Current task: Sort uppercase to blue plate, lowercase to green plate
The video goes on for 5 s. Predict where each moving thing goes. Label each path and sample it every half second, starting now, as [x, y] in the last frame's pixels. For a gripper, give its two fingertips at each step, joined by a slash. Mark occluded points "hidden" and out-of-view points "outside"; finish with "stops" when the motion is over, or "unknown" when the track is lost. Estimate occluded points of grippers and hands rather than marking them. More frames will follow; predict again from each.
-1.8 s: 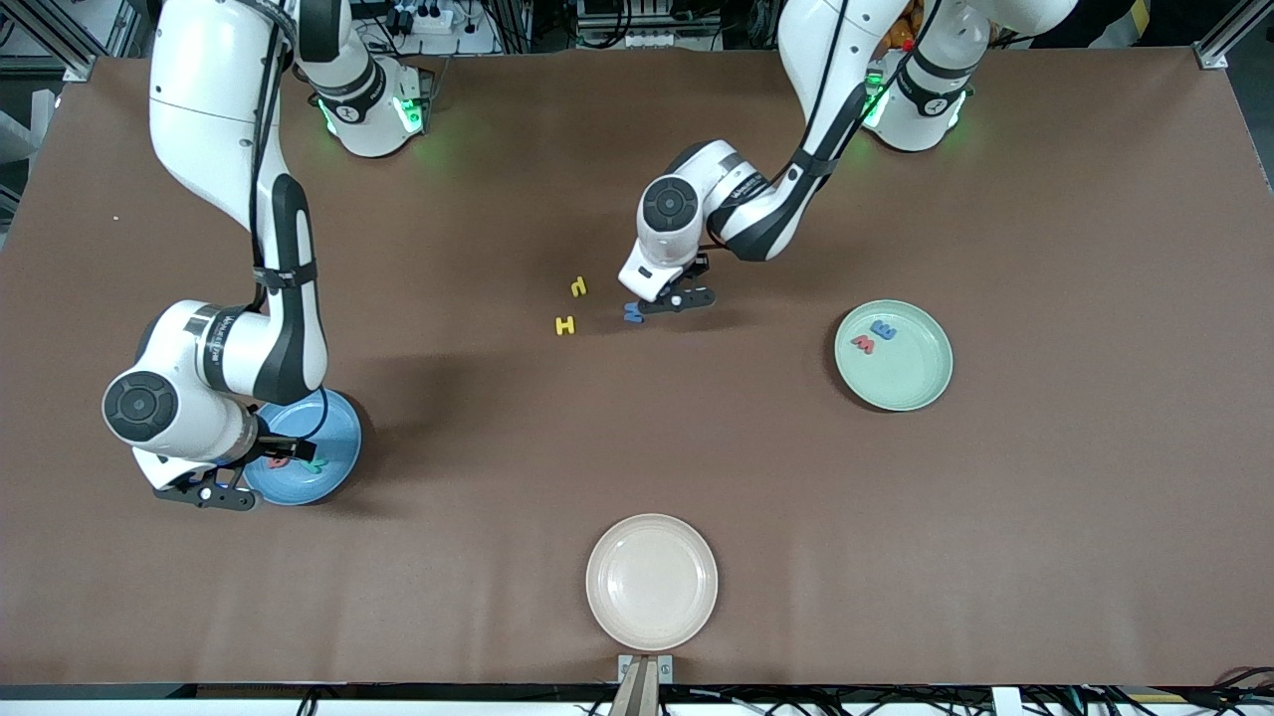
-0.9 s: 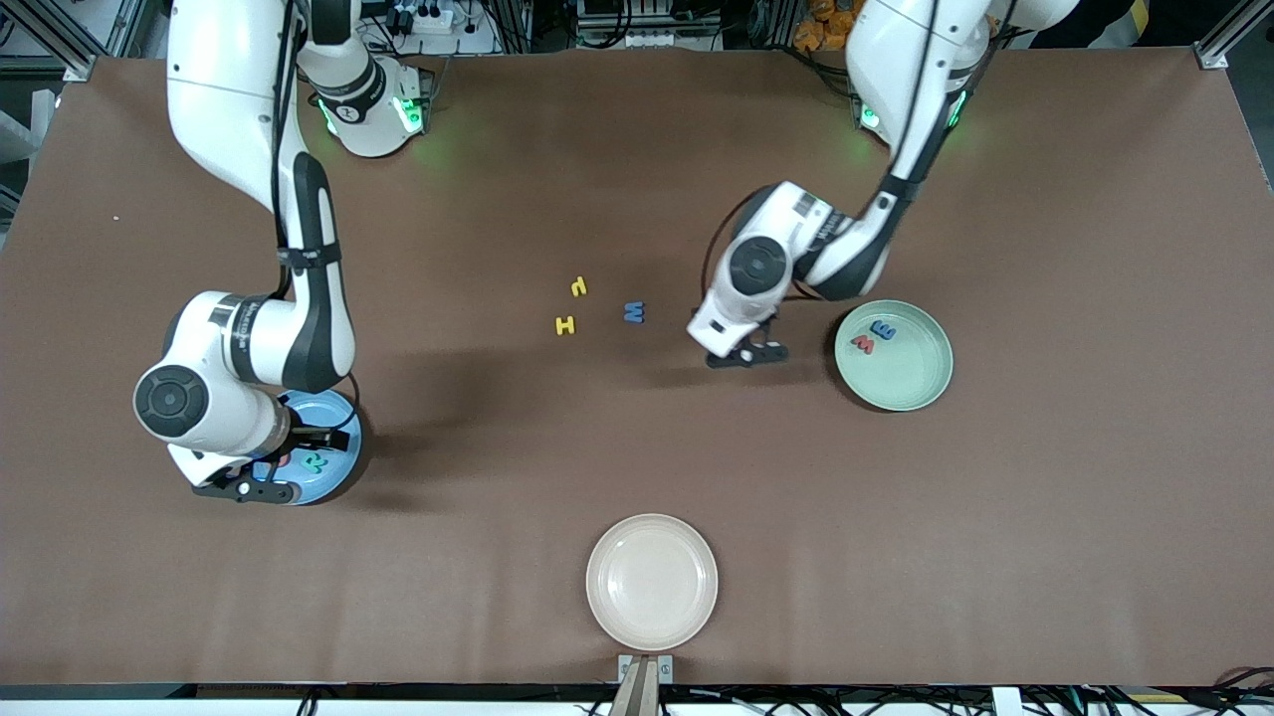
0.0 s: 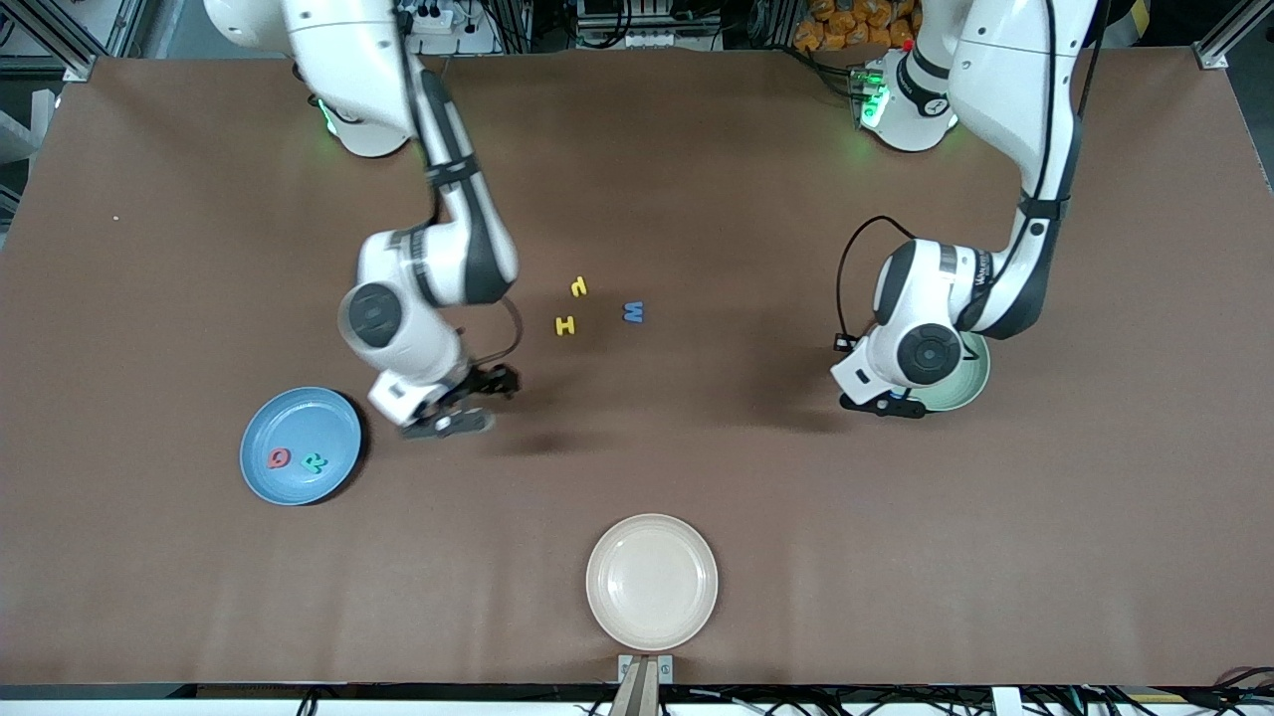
yellow uppercase letter H: [565, 324] hidden hidden hidden hidden hidden hidden hidden hidden [307, 444] [328, 445]
robot's left gripper: [857, 347]/[873, 348] [872, 341]/[888, 344] [921, 336]/[937, 339] [926, 345]/[948, 350] [926, 356]/[966, 363] [887, 344]/[928, 344] [798, 328]/[838, 321] [719, 323]/[757, 312] [644, 307]/[681, 296] [575, 284]/[612, 275] [555, 300]/[591, 292]
robot's right gripper: [451, 401]/[504, 394] [523, 354]/[573, 345] [536, 342]/[584, 330] [541, 330]/[587, 316] [545, 330]/[588, 317] [563, 329]/[579, 324] [535, 352]/[553, 349] [386, 415]/[405, 414] [253, 432]/[274, 432] [250, 431]/[292, 430] [245, 429]/[302, 429]

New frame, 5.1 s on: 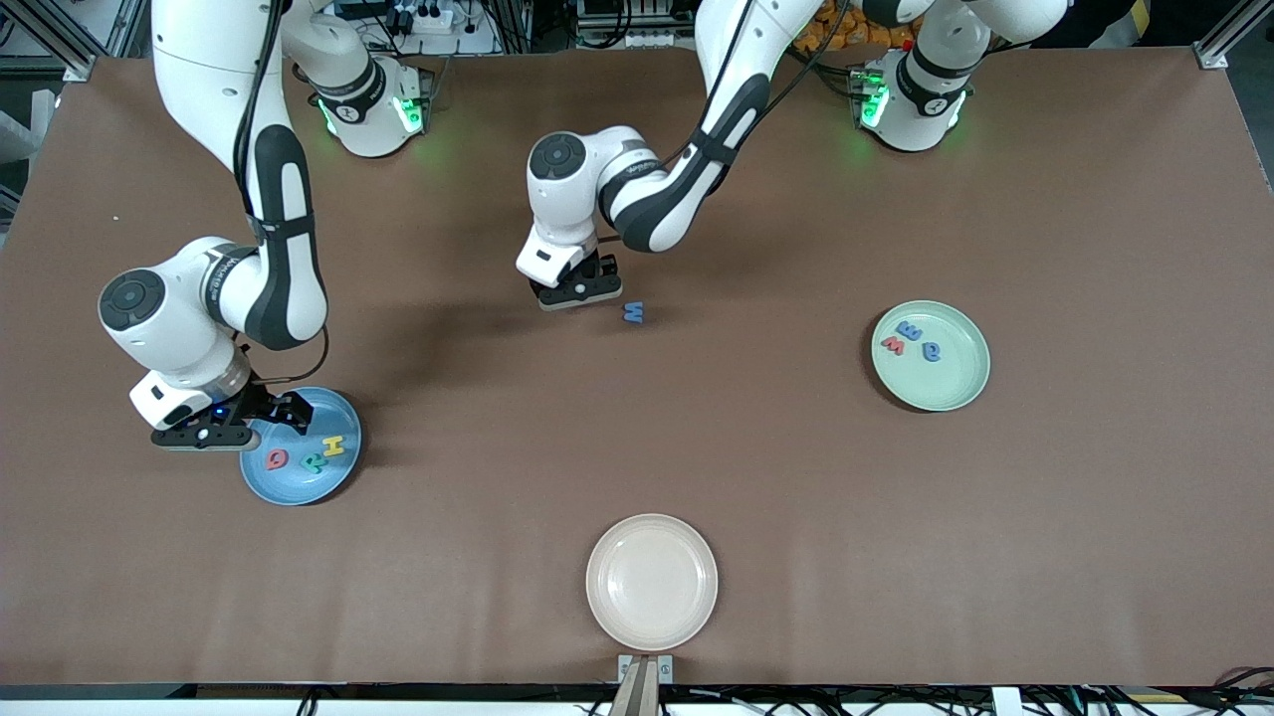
robot's left gripper: [557, 304]/[593, 296] [562, 300]/[593, 293] [562, 294]/[588, 289] [572, 292]/[586, 289] [577, 292]/[590, 290] [616, 300]/[630, 298] [694, 331]/[710, 329] [826, 370]/[843, 370] [913, 376]/[929, 377] [963, 348]/[978, 350] [957, 348]/[971, 350]
robot's right gripper: [245, 429]/[301, 429] [224, 416]/[279, 418] [230, 412]/[284, 413] [231, 412]/[285, 413] [235, 412]/[289, 412] [276, 414]/[329, 415] [424, 389]/[475, 394] [549, 350]/[598, 355] [599, 311]/[648, 319] [601, 310]/[650, 318] [614, 310]/[661, 318]

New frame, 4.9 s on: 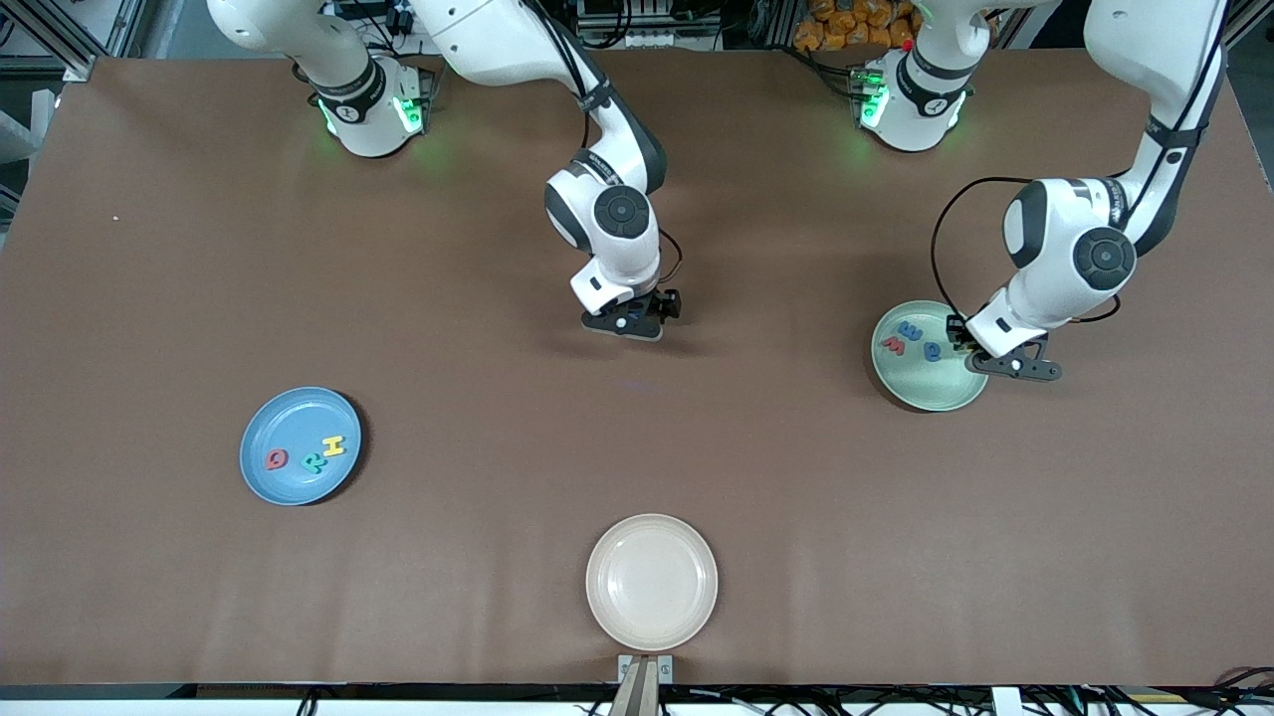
blue uppercase letter W: hidden hidden hidden hidden hidden hidden [456, 452] hidden hidden hidden [295, 443]
robot's left gripper: [959, 348]/[974, 350] [949, 349]/[967, 351] [952, 357]/[995, 360] [987, 376]/[1036, 372] [1055, 373]/[1115, 367] [1093, 327]/[1161, 323] [1107, 299]/[1178, 300] [1096, 295]/[1169, 298] [1083, 293]/[1157, 297] [1067, 283]/[1143, 290] [1077, 281]/[1153, 287]
robot's right gripper: [612, 310]/[660, 318] [618, 306]/[666, 314] [616, 307]/[664, 315] [621, 310]/[659, 316] [632, 314]/[649, 316] [571, 379]/[588, 385] [383, 459]/[401, 468] [276, 457]/[295, 466] [283, 434]/[329, 453] [226, 411]/[285, 420] [173, 361]/[243, 358]

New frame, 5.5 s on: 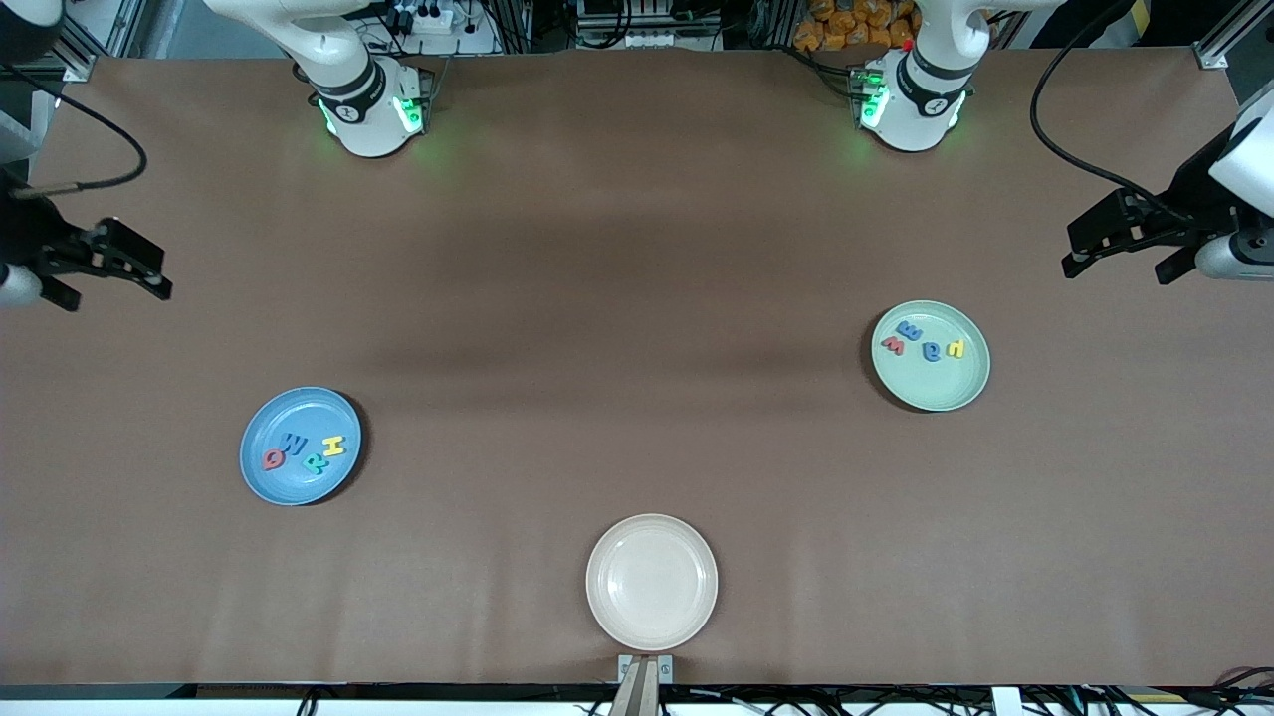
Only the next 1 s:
robot's right gripper: [87, 306]/[170, 296] [52, 261]/[140, 251] [29, 247]/[120, 239]

